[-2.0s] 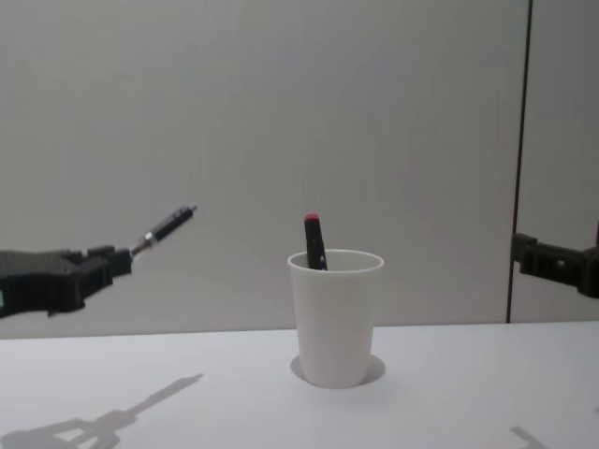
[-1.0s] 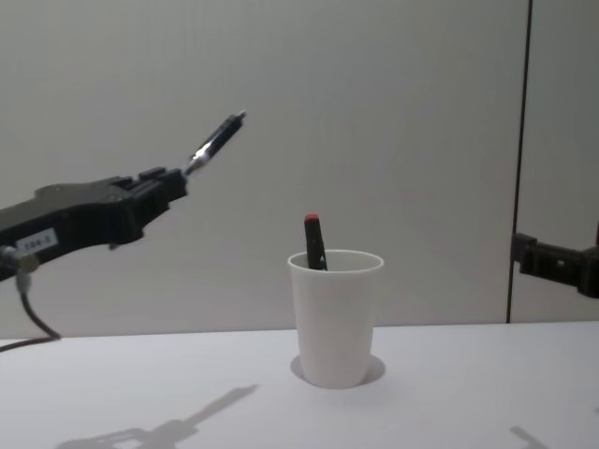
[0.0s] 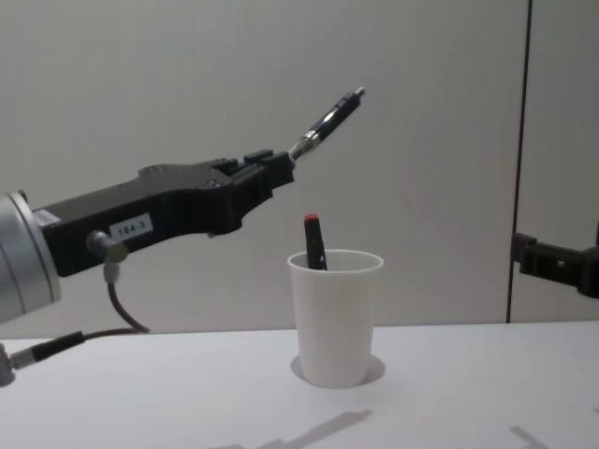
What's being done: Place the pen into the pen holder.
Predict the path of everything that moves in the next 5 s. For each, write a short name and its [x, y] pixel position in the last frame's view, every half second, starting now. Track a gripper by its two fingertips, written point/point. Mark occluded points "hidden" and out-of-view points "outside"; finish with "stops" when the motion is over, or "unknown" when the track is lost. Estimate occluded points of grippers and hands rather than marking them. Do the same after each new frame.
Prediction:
black and silver pen: [286, 163] [300, 162] [309, 162] stops
left gripper: [269, 162]/[287, 167] [283, 161]/[301, 167] [292, 161]/[311, 166] stops
right gripper: [518, 248]/[597, 236] [518, 248]/[597, 236] [519, 243]/[597, 237] [515, 221]/[589, 232] [498, 181]/[564, 217] [476, 136]/[533, 198] [435, 87]/[482, 176] [395, 78]/[441, 174] [352, 81]/[404, 174] [329, 80]/[384, 170] [314, 80]/[370, 164]

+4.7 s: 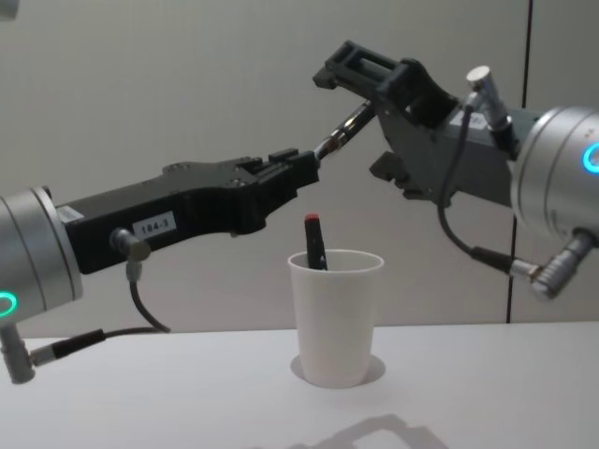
black and silver pen: [312, 162] [312, 162] [312, 162] [312, 162] [313, 162] [313, 162] [314, 162] [315, 162] [344, 158] [374, 131] [383, 127]
left gripper: [294, 161]/[313, 166] [294, 161]/[313, 166] [294, 161]/[313, 166] [294, 161]/[313, 166] [287, 160]/[321, 168] [278, 160]/[334, 171] [269, 159]/[345, 174] stops
right gripper: [320, 80]/[377, 168] [309, 80]/[365, 160] [313, 92]/[350, 144] [322, 106]/[342, 132] [325, 109]/[341, 129] [325, 109]/[341, 129] [325, 109]/[341, 129] [327, 109]/[343, 129] [355, 109]/[371, 127] [387, 78]/[402, 95] [392, 75]/[407, 86]

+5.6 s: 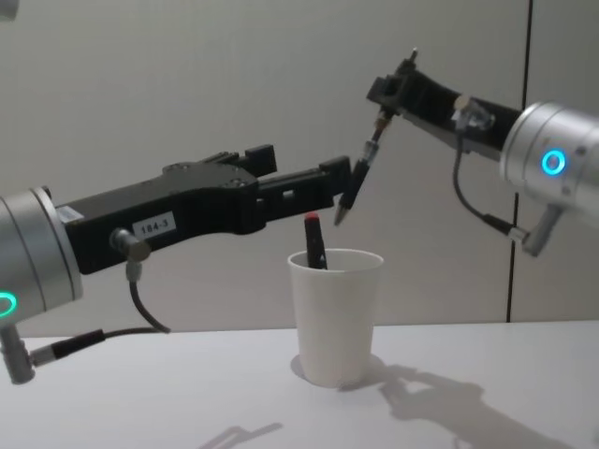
black and silver pen: [375, 138] [345, 153] [336, 160] [341, 167] [345, 175] [340, 180] [346, 191] [350, 214] [344, 297] stops
right gripper: [373, 91]/[389, 95] [340, 106]/[356, 109] [329, 115]/[346, 117] [334, 122]/[351, 123] [338, 129]/[355, 129] [331, 135]/[347, 136] [335, 149]/[351, 150] [337, 174]/[353, 174] [319, 183]/[362, 183] [312, 176]/[368, 180] [327, 134]/[379, 145]

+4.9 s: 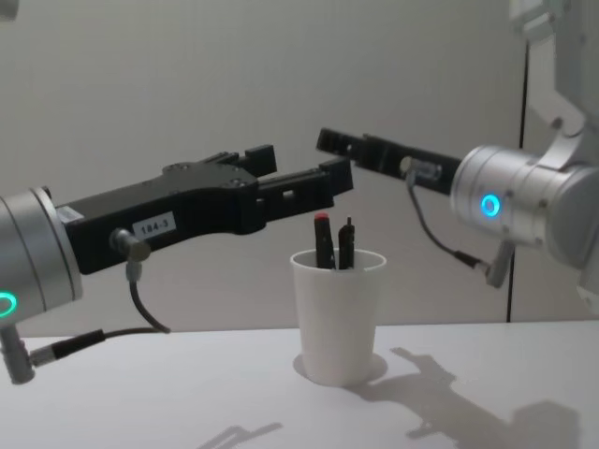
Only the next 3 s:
left gripper: [269, 159]/[345, 174] [269, 159]/[345, 174] [259, 181]/[340, 200] [240, 198]/[324, 224] [218, 201]/[305, 231] [212, 202]/[300, 233] [211, 201]/[299, 233]
right gripper: [322, 139]/[374, 150] [347, 114]/[399, 125] [398, 157]/[453, 168] [462, 207]/[545, 210] [507, 240]/[590, 229] [517, 247]/[597, 234] [518, 248]/[597, 236]

